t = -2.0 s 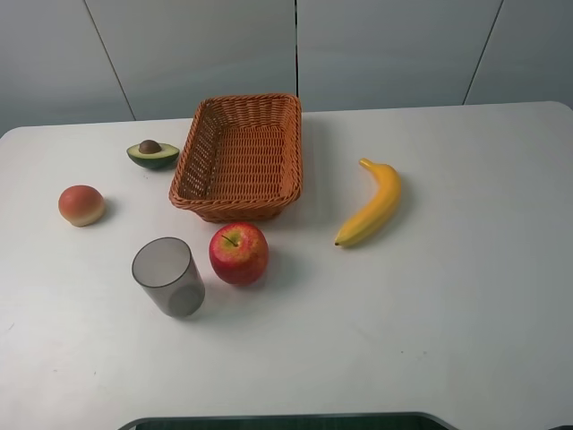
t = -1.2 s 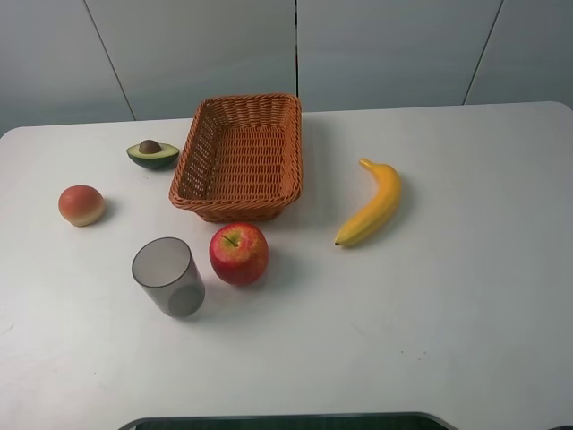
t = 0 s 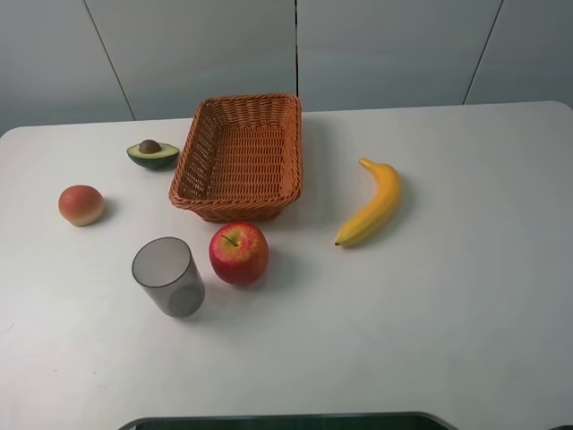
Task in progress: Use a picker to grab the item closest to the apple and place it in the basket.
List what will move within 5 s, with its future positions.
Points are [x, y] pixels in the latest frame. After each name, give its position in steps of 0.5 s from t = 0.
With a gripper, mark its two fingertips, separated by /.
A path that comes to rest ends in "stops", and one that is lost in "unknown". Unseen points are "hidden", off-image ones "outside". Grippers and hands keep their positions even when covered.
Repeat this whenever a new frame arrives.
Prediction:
translucent gray cup: [168, 277] [168, 277] [168, 277] [168, 277] [168, 277] [168, 277] [167, 276] [165, 276] [163, 272] [153, 229] [184, 152]
black robot gripper: outside [99, 249]/[62, 249] [136, 258]/[101, 257] [171, 267]/[139, 265] [173, 269]/[141, 270] [175, 275]/[146, 279] [174, 277]/[150, 281] [170, 274]/[155, 277] [165, 268]/[157, 270] [152, 226]/[145, 228] [176, 143]/[168, 145]

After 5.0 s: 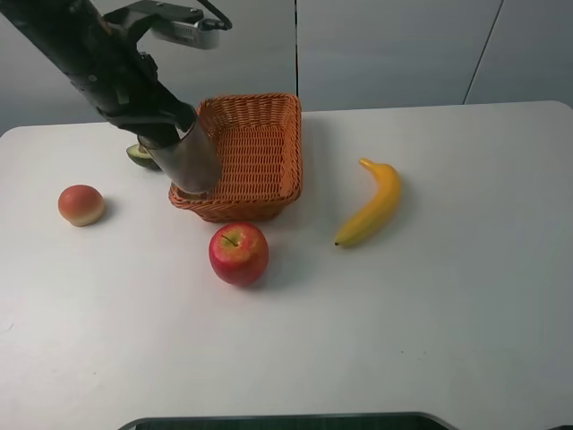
translucent gray cup: [182, 153] [213, 141] [235, 133] [236, 144] [236, 159] [233, 152] stops
black robot gripper: [174, 143]/[166, 146] [205, 135]/[198, 138] [228, 130]/[220, 132] [231, 141]/[223, 143] [236, 155]/[226, 156] [245, 133]/[211, 123] [218, 90]/[189, 75] outside outside outside outside

